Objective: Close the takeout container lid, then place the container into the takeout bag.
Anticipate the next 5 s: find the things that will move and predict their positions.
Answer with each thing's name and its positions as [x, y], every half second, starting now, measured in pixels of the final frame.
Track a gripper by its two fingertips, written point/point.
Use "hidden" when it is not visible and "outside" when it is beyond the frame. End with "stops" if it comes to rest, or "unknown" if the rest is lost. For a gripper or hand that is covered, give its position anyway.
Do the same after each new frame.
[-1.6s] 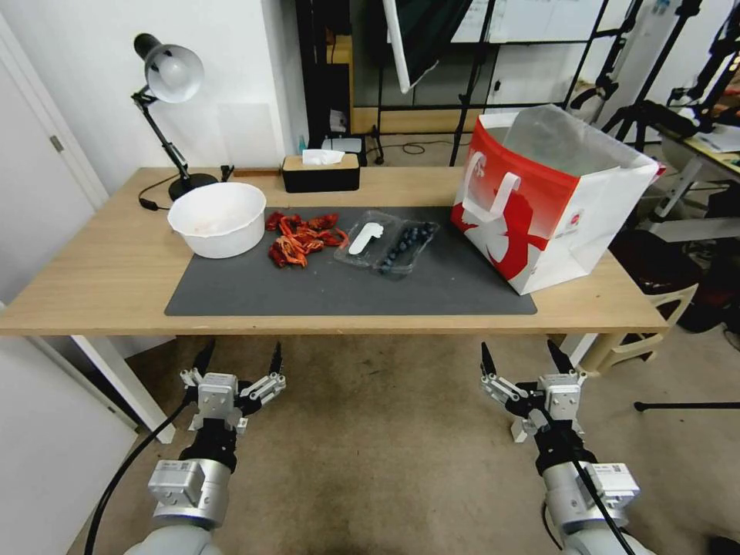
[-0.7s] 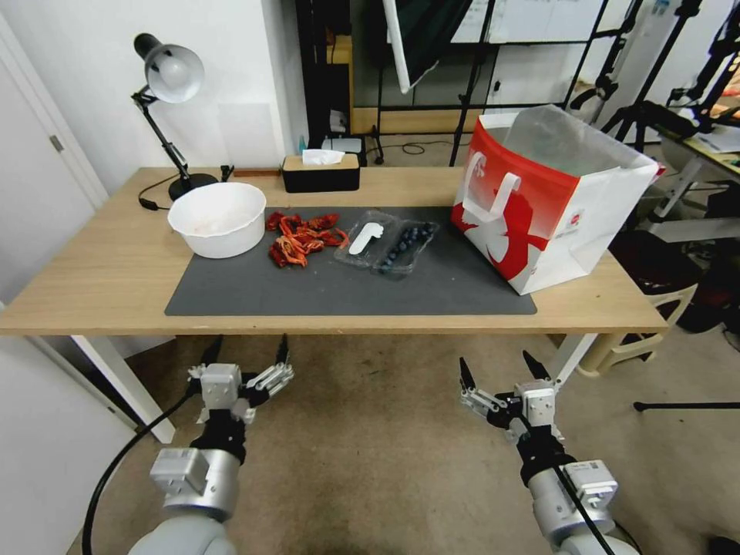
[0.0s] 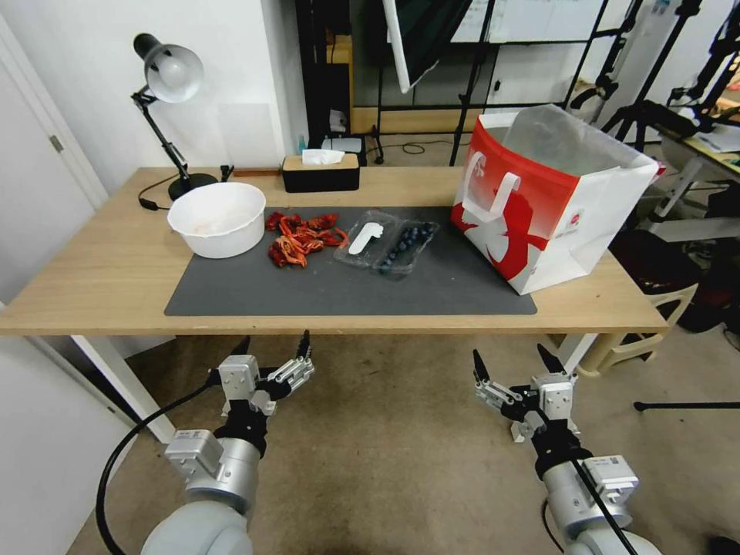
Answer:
clear plastic blueberry container: [387, 243] [387, 243] [387, 243] [387, 243] [387, 243] [387, 243] [387, 243] [388, 243] [390, 244] [395, 244] [406, 249]
robot's left gripper: [249, 338]/[306, 332] [275, 324]/[322, 313] [315, 308]/[341, 281] [347, 279]/[368, 247] [359, 270]/[380, 236] [369, 271]/[388, 235] [369, 273]/[389, 237] [373, 269]/[392, 234] [378, 262]/[395, 226] [392, 261]/[408, 224] [414, 271]/[432, 234]
robot's right gripper: [538, 347]/[476, 353] [533, 349]/[472, 354] [518, 353]/[461, 358] [520, 357]/[463, 362] [520, 355]/[463, 362] [520, 359]/[463, 366] [521, 360]/[464, 367] [518, 363]/[462, 370] [518, 367]/[462, 374] [519, 372]/[464, 379] [520, 374]/[464, 381]

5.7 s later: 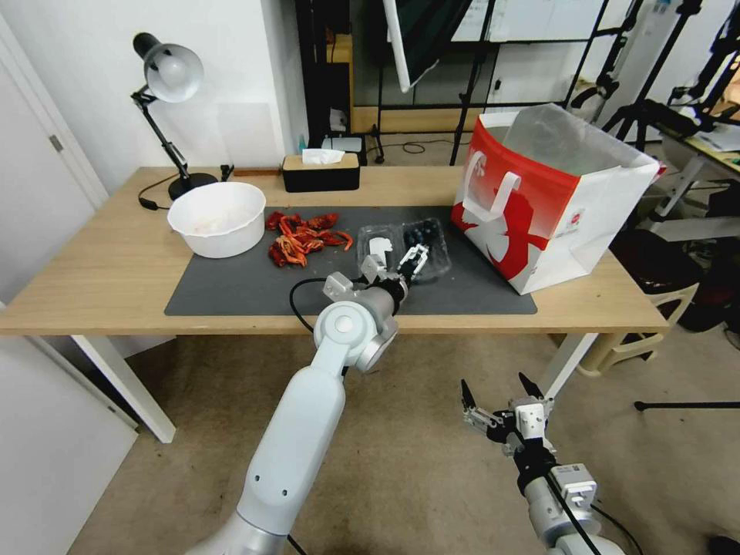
robot's left gripper: [413, 283]/[432, 246] [412, 289]/[431, 252] [359, 310]/[390, 289] [292, 318]/[340, 326] [282, 326]/[332, 337] [291, 323]/[339, 327] [351, 315]/[382, 294] [391, 299]/[416, 266] [396, 296]/[421, 263] [395, 288]/[418, 256] [391, 285]/[414, 253]
robot's right gripper: [518, 375]/[463, 382] [517, 374]/[461, 381] [519, 377]/[464, 382] [520, 371]/[464, 377] [518, 361]/[463, 365] [522, 356]/[467, 361] [521, 356]/[465, 361] stops

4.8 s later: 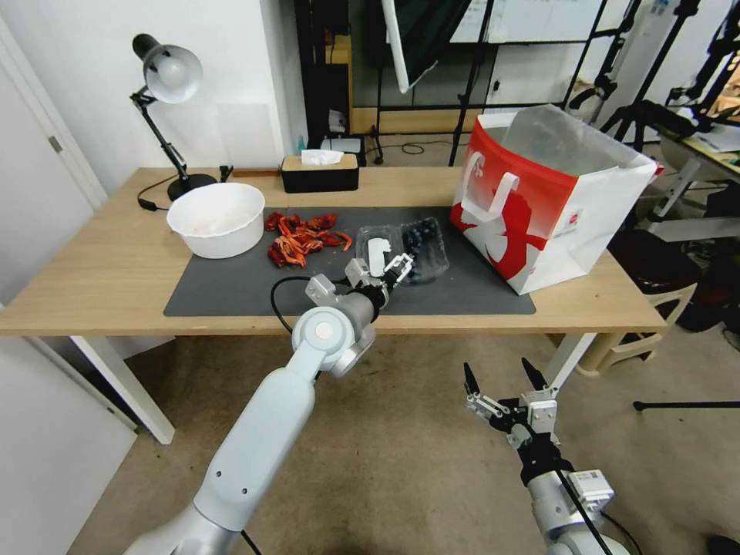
clear plastic blueberry container: [402, 252] [403, 249] [405, 247] [414, 246] [426, 244] stops
robot's left gripper: [393, 286]/[416, 254] [390, 283]/[412, 252] [392, 269]/[420, 244] [393, 247]/[430, 233] [429, 247]/[464, 230] [432, 266]/[460, 247] [440, 264]/[449, 259] [437, 264]/[438, 264] stops
robot's right gripper: [521, 360]/[465, 366] [520, 364]/[464, 370] [519, 364]/[463, 370] [519, 364]/[463, 371] [520, 364]/[464, 370] [524, 358]/[467, 363] [541, 333]/[483, 335] [563, 304]/[519, 287] [535, 288]/[508, 263] [508, 268]/[483, 242] [495, 248]/[467, 225]

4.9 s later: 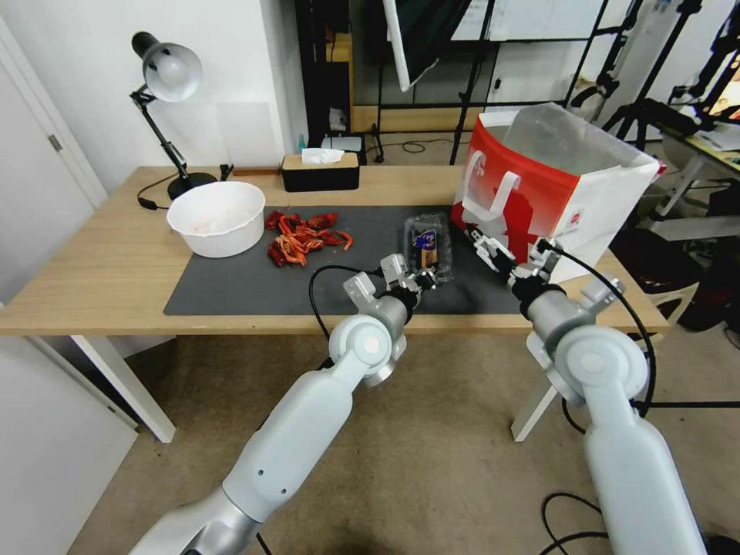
clear plastic blueberry container: [428, 249] [428, 249] [429, 250] [429, 251] [428, 251] [427, 251] [421, 251] [423, 249] [427, 242] [416, 232] [409, 205]
robot's left gripper: [437, 264]/[437, 264] [437, 265]/[437, 265] [436, 267]/[436, 267] [433, 268]/[433, 268] [433, 267]/[433, 267] [435, 267]/[435, 267] [434, 265]/[434, 265] [428, 265]/[428, 264] [403, 262]/[403, 262] [345, 269]/[355, 268] [289, 303]/[328, 305]
robot's right gripper: [498, 249]/[469, 225] [483, 254]/[451, 232] [465, 258]/[433, 238] [451, 259]/[420, 239] [449, 263]/[419, 241] [445, 265]/[420, 246] [436, 262]/[426, 254] [436, 257]/[436, 257] [441, 250]/[441, 250] [433, 239]/[433, 239] [426, 209]/[426, 209]

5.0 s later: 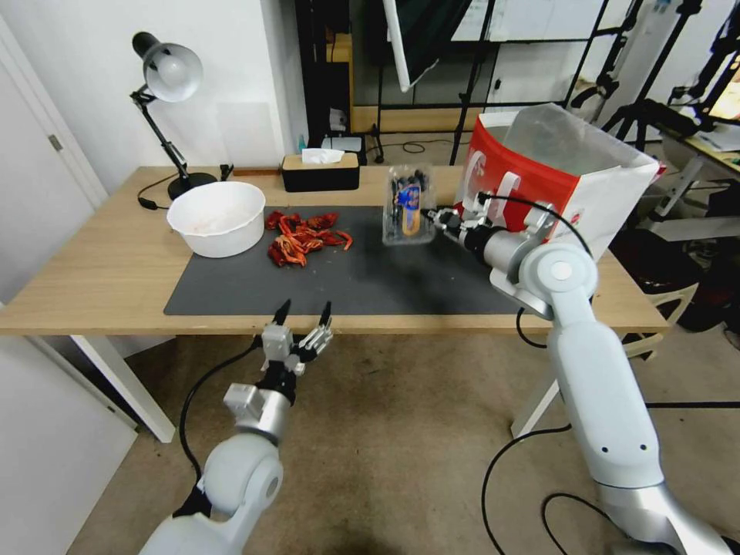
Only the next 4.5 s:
clear plastic blueberry container: [409, 205] [496, 105] [573, 68] [562, 130] hidden hidden hidden hidden hidden hidden
robot's left gripper: [289, 303]/[328, 305] [266, 334]/[316, 334] [263, 339]/[313, 339] [266, 335]/[316, 334] [270, 334]/[319, 333] [268, 332]/[318, 331] [275, 328]/[324, 328] [271, 330]/[319, 331] [258, 338]/[308, 339] [257, 338]/[306, 339]
robot's right gripper: [426, 209]/[426, 209] [502, 108]/[502, 108] [609, 72]/[609, 72] [599, 132]/[592, 128] [612, 134]/[580, 119] [572, 146]/[521, 141] [567, 228]/[507, 235] [556, 309]/[498, 311] [543, 338]/[490, 334] [543, 338]/[490, 334]

